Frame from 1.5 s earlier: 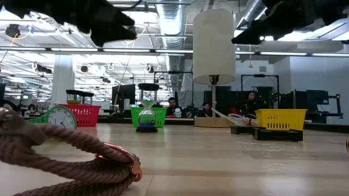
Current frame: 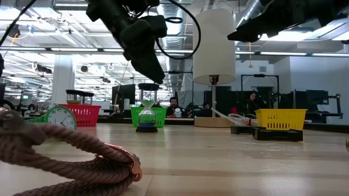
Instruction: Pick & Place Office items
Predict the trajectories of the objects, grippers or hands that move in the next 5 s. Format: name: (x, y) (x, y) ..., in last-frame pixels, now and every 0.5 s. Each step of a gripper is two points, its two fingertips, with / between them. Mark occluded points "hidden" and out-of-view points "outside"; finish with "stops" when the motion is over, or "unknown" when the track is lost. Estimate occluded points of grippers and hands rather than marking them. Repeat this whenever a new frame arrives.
hourglass with blue sand: (148, 108) (148, 108) (148, 108) (136, 89) (120, 64) (107, 78) (95, 91) (85, 105) (83, 108) stops
robot's left gripper: (162, 83)/(163, 78) (151, 96)/(151, 93) (152, 96)/(152, 94) (151, 88)/(151, 84) (123, 56)/(124, 52) (105, 62)/(109, 61) (93, 80)/(98, 81) (84, 95)/(90, 97) (84, 95)/(90, 98) (94, 80)/(101, 82) (115, 63)/(119, 57)

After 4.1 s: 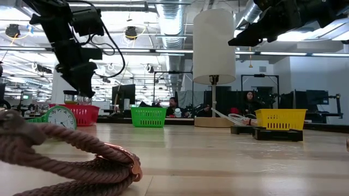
flat black box: (246, 130) (246, 130) (246, 130) (246, 130) (246, 130) (246, 130) (242, 127) (220, 113) (191, 108) (161, 103) (149, 105)
robot's left gripper: (84, 94)/(91, 97) (97, 77)/(104, 79) (120, 56)/(123, 48) (126, 52)/(127, 40) (128, 51)/(130, 38) (130, 50)/(131, 36) (130, 48)/(132, 35) (132, 47)/(133, 33) (133, 45)/(134, 30) (131, 49)/(133, 35) (132, 49)/(133, 35)
robot's right gripper: (236, 38)/(228, 44) (236, 38)/(228, 44) (236, 38)/(228, 45) (232, 54)/(226, 60) (246, 112)/(235, 111) (257, 140)/(245, 135) (247, 133)/(240, 131) (201, 101)/(200, 101) (153, 74)/(156, 76) (143, 98)/(149, 99) (143, 99)/(149, 100)

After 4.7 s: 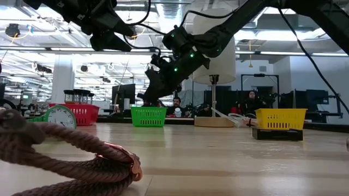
flat black box: (149, 101) (149, 107) (149, 113) (149, 120) stops
flat black box: (278, 134) (278, 134) (278, 134) (278, 134) (278, 134) (278, 134) (272, 134) (265, 131) (236, 109) (199, 83) (190, 76)
robot's left gripper: (131, 49)/(133, 36) (132, 48)/(133, 34) (133, 47)/(135, 32) (134, 45)/(136, 30) (136, 41)/(138, 25) (139, 36)/(141, 19) (139, 35)/(141, 17) (157, 57)/(158, 35) (165, 91)/(166, 83) (187, 72)/(191, 64) (188, 76)/(190, 68)
robot's right gripper: (143, 99)/(149, 99) (142, 100)/(150, 100) (158, 92)/(164, 93) (220, 58)/(217, 61) (281, 99)/(267, 98) (291, 139)/(277, 132) (284, 139)/(275, 134) (281, 138)/(273, 134) (246, 107)/(240, 106) (207, 87)/(206, 87) (198, 79)/(197, 80)

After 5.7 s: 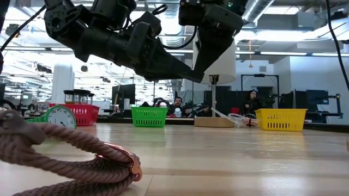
flat black box: (188, 75) (189, 76) (186, 82) (165, 76) (149, 93) (148, 109) (149, 117) stops
robot's left gripper: (188, 75)/(190, 70) (188, 76)/(189, 72) (186, 82)/(187, 78) (167, 82)/(170, 80) (145, 89)/(149, 89) (141, 108)/(146, 108) (145, 87)/(151, 86) (150, 77)/(156, 74) (154, 72)/(159, 68) (156, 68)/(161, 64) (156, 68)/(161, 64)
robot's right gripper: (195, 77)/(194, 78) (196, 77)/(195, 79) (204, 81)/(201, 82) (253, 81)/(248, 77) (242, 72)/(242, 73) (228, 74)/(231, 75) (238, 78)/(234, 81) (334, 67)/(306, 85) outside/(338, 135) outside/(348, 160) outside

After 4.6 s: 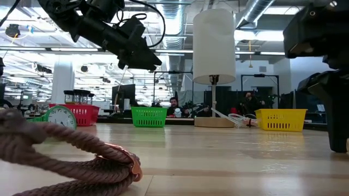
gold wristwatch: (348, 144) (343, 144) (341, 143) (341, 100) (337, 78) (319, 96) (292, 86) (276, 88) (276, 108) (276, 119) (277, 122)
robot's right gripper: outside outside outside outside (331, 89)/(330, 89) (306, 92)/(306, 92) (276, 75)/(277, 75) (278, 78)/(278, 78) (284, 98)/(284, 98) (281, 115)/(283, 113) (280, 117)/(285, 112)

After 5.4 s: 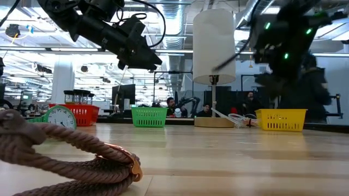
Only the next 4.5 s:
silver metal-band wristwatch: hidden hidden hidden hidden hidden hidden hidden (56, 72) (89, 48) (99, 44)
robot's left gripper: (157, 68)/(161, 63) (159, 62)/(163, 56) (143, 49)/(138, 35) (54, 88)/(46, 78) outside outside outside (76, 57)/(76, 57) (101, 35)/(101, 35) (113, 32)/(113, 32)
robot's right gripper: (271, 100)/(276, 96) (264, 72)/(267, 74) (264, 43)/(260, 49) (262, 41)/(258, 46) (260, 44)/(256, 49) (257, 52)/(253, 56) (251, 49)/(248, 52) (246, 51)/(245, 53) stops

